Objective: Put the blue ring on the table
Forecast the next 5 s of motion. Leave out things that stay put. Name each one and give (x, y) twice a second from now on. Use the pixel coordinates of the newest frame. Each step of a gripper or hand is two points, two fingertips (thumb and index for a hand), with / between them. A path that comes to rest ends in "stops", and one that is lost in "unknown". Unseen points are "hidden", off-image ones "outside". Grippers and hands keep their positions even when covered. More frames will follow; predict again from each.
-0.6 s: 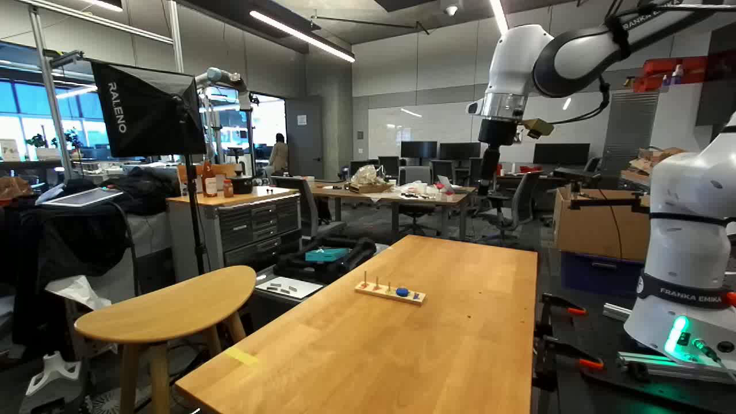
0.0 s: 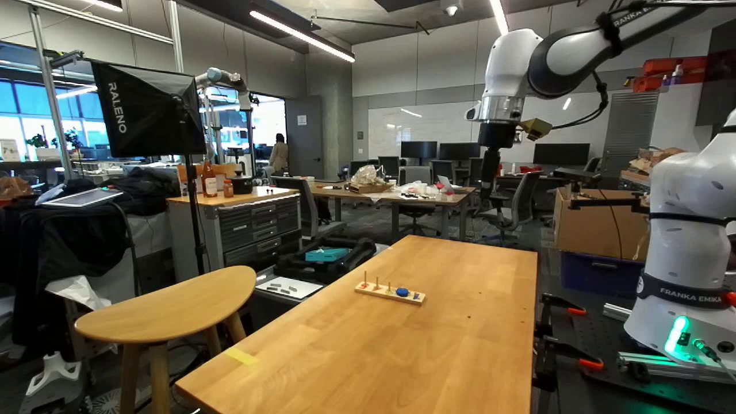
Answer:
blue ring: (403, 292) (403, 292) (403, 292) (403, 292) (403, 292) (403, 292) (403, 292) (400, 282) (395, 264) (390, 247) (398, 257)
human hand: outside outside (584, 239)/(575, 241) (581, 248)/(572, 251) (580, 255)/(570, 259) (582, 260)/(571, 265) (583, 263)/(572, 268) (585, 263)/(574, 267) (589, 262)/(578, 267) (592, 261)/(583, 266) outside
gripper: (486, 192)/(484, 198) (456, 207)/(446, 206) (420, 239)/(404, 242) (409, 265)/(393, 272) (404, 278)/(389, 287) (406, 279)/(392, 289) (408, 285)/(397, 294) (405, 289)/(399, 294) (389, 269)/(382, 273) (393, 247)/(384, 249) (410, 260)/(402, 264)

